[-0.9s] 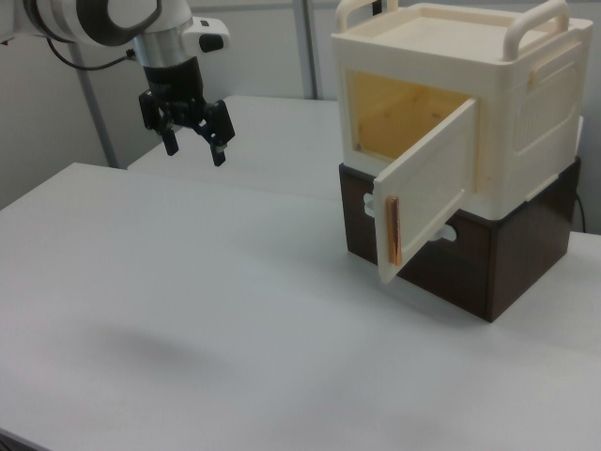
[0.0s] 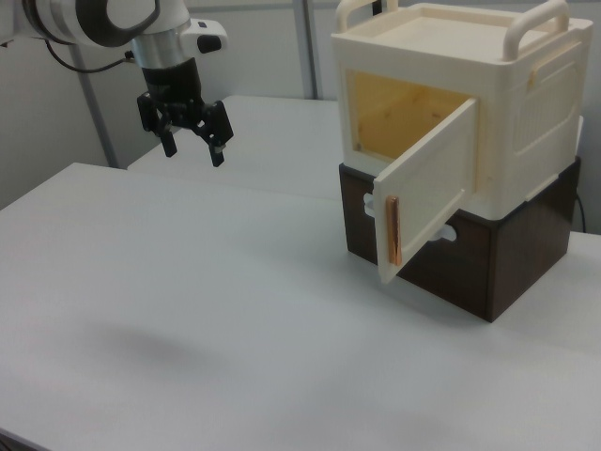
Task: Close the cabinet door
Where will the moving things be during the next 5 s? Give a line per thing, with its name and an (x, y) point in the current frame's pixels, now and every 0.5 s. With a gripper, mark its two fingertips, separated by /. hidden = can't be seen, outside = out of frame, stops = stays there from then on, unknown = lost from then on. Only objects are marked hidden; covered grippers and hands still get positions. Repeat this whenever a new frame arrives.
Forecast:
cream cabinet door with copper handle: (425, 187) (425, 187) (425, 187) (425, 187) (425, 187) (423, 186) (410, 178) (397, 169) (395, 157) (400, 141) (406, 133)
gripper: (218, 165)/(175, 157) (232, 157)/(191, 150) (268, 143)/(258, 139) (324, 126)/(324, 125) (367, 136)/(366, 136) (416, 137)/(416, 136) (453, 171)/(453, 171) (430, 179)/(429, 179) (395, 174)/(395, 173) (402, 132)/(402, 132) (418, 128)/(418, 128)

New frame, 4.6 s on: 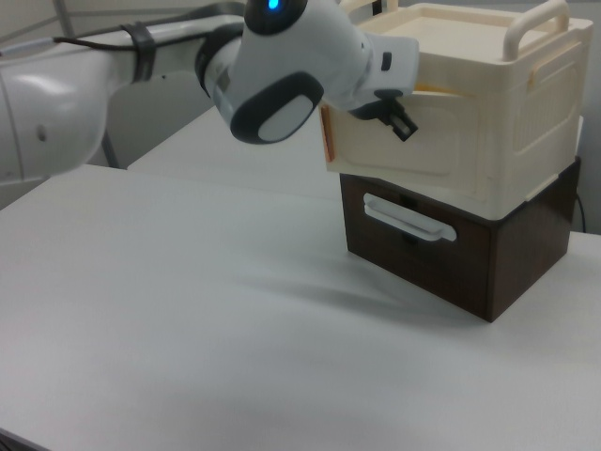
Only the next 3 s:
cream cabinet door with copper handle: (401, 137) (407, 132) (412, 128) stops
gripper: (409, 127)/(409, 127) (421, 124)/(421, 124) (423, 116)/(423, 116) (401, 136)/(400, 136) (348, 180)/(345, 179) (260, 180)/(225, 167) (217, 166)/(172, 155)

